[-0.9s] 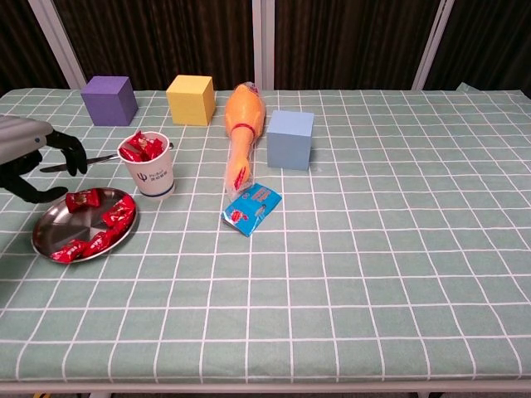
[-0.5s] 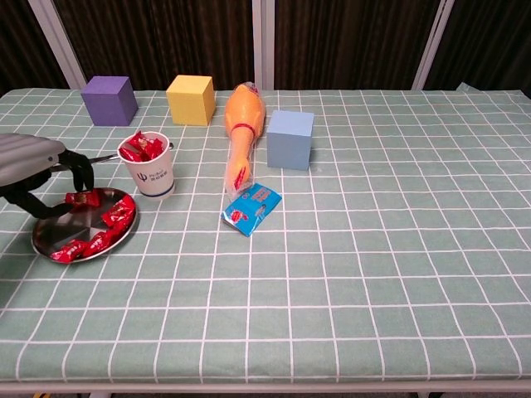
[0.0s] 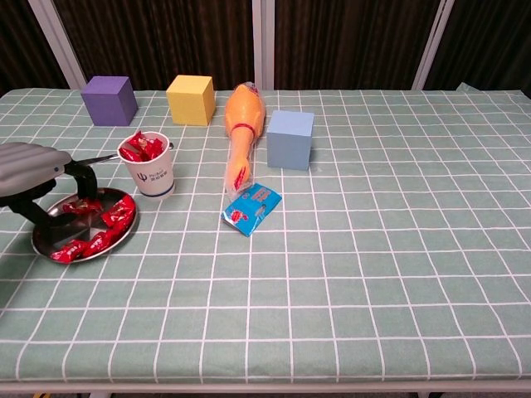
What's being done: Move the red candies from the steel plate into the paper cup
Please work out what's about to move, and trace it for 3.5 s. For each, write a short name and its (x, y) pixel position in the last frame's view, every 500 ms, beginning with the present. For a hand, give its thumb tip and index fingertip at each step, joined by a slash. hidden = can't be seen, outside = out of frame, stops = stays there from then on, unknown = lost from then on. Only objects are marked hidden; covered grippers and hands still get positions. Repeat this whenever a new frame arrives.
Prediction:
red wrapped candy: (81, 206) (72, 211) (62, 205) (92, 153) (127, 134) (140, 149) stops
left robot hand: (76, 216)/(91, 200) (79, 217)/(90, 206) (75, 209)/(76, 201) (106, 153)/(104, 146) (139, 133)/(141, 124) (136, 132)/(142, 117) (111, 113)/(119, 88) outside

